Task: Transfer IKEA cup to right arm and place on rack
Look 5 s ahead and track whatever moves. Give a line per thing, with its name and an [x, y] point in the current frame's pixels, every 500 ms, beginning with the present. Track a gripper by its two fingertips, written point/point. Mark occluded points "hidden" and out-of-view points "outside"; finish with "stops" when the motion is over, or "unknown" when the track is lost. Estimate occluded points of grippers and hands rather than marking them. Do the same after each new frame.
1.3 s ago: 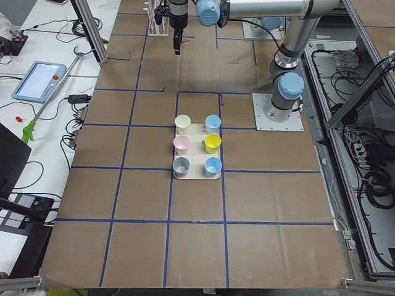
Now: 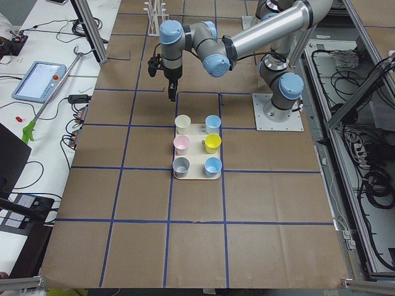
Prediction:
cream cup: [183, 125] [183, 125] [183, 125] [183, 125] [183, 125] [181, 122] [180, 119] [174, 103] [163, 80] [150, 55] [151, 39]
robot's left gripper: [174, 99]/[176, 85] [176, 115]/[178, 101] [184, 120]/[185, 106] [186, 124]/[186, 110] [185, 125]/[185, 113] [183, 121]/[183, 119] [181, 112]/[181, 112] [178, 95]/[178, 95] [164, 76]/[164, 76] [149, 48]/[149, 48] [155, 34]/[155, 34]
robot's right gripper: outside outside [193, 0]/outside [183, 2]/[188, 2] [180, 5]/[188, 11] [181, 6]/[188, 14] [176, 9]/[183, 17] stops

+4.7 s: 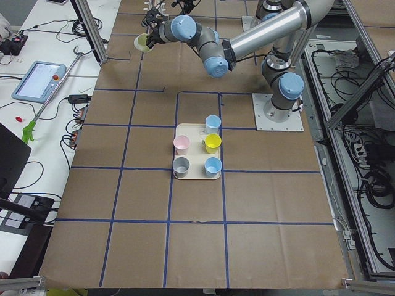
cream cup: [143, 43] [157, 35] [167, 29] [173, 26] [174, 26] [174, 25] [175, 25] [175, 25] [175, 25] [172, 22] [169, 18]
robot's left gripper: [149, 39]/[149, 39] [164, 31]/[164, 31] [176, 26]/[177, 26] [181, 25]/[181, 25] [182, 25]/[182, 24] [182, 24]/[182, 24] [182, 24]/[182, 24] [182, 24]/[182, 24] [181, 24]/[182, 24] [178, 25]/[183, 22] [173, 28]/[188, 21]
robot's right gripper: [173, 8]/[180, 17] [173, 9]/[180, 18] [174, 9]/[181, 19] [174, 9]/[183, 21] [170, 13]/[180, 25] [169, 15]/[179, 27] [167, 18]/[177, 29] [167, 19]/[177, 30] [167, 21]/[175, 29] stops

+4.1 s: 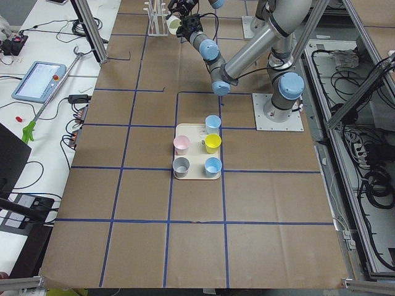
cream cup: [175, 25] [172, 21] [168, 17] [165, 13] [158, 8] [150, 2] [145, 0] [142, 1] [144, 5] [146, 9] [147, 13]
robot's left gripper: [181, 24]/[181, 24] [176, 26]/[185, 22] [172, 30]/[186, 22] [163, 40]/[177, 30] [145, 54]/[155, 39] [148, 62]/[151, 46] [168, 59]/[168, 45] [181, 55]/[180, 42] [193, 61]/[193, 48] [205, 84]/[205, 70] [211, 102]/[212, 87]
robot's right gripper: [167, 21]/[175, 29] [168, 21]/[175, 29] [164, 17]/[171, 25] [158, 7]/[162, 14] outside outside outside outside [141, 1]/outside [143, 4]/outside [144, 4]/outside

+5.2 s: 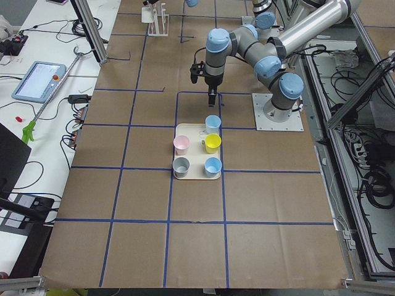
light blue cup: [213, 125] [213, 125] [213, 125] [213, 125] [208, 121] [197, 113] [176, 95] [150, 69] [142, 49] [136, 29] [145, 24]
robot's left gripper: [211, 107]/[212, 92] [212, 119]/[212, 105] [214, 123]/[214, 110] [213, 125]/[213, 114] [211, 121]/[211, 120] [199, 111]/[199, 110] [177, 90]/[177, 89] [149, 57]/[149, 56] [137, 34]/[137, 34] [142, 24]/[142, 24] [160, 25]/[161, 24]
robot's right gripper: [144, 4]/outside [143, 2]/outside outside outside outside outside outside/[174, 1] outside/[176, 3] outside/[177, 4] outside/[177, 5] outside/[178, 11]

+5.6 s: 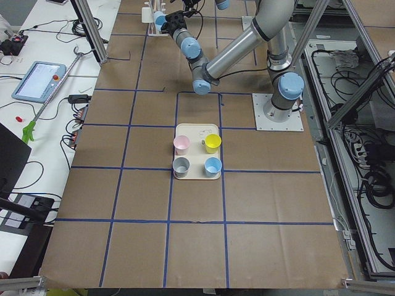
light blue cup: [160, 20] [161, 20] [161, 20] [161, 20] [162, 20] [162, 20] [162, 20] [162, 20] [161, 19] [161, 18] [158, 11]
robot's left gripper: [167, 20]/[168, 20] [168, 20]/[168, 20] [168, 19]/[169, 19] [169, 19]/[169, 19] [169, 19]/[169, 19] [169, 19]/[169, 19] [169, 19]/[169, 19] [168, 19]/[169, 19] [163, 21]/[172, 17] [160, 23]/[175, 16] [151, 32]/[166, 24]
robot's right gripper: [171, 3]/[179, 18] [168, 8]/[177, 22] [164, 10]/[172, 25] [159, 10]/[168, 24] [158, 12]/[167, 26] [157, 13]/[166, 27] [156, 13]/[164, 27] [157, 16]/[163, 27] [157, 16]/[163, 27] [155, 14]/[162, 24] [152, 5]/[158, 16]

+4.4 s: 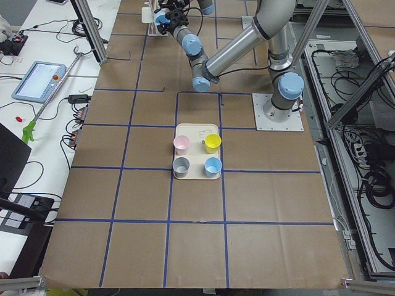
light blue cup: [161, 18] [159, 12] [155, 4] hidden hidden hidden hidden hidden hidden [148, 2] [148, 2]
robot's left gripper: [160, 22]/[175, 16] [152, 31]/[167, 23] [136, 46]/[148, 34] [133, 55]/[140, 42] [156, 60]/[158, 47] [171, 55]/[173, 43] [178, 52]/[179, 40] [182, 51]/[184, 39] stops
robot's right gripper: [156, 14]/[162, 25] [153, 7]/[159, 18] outside/[152, 4] outside outside outside outside outside stops

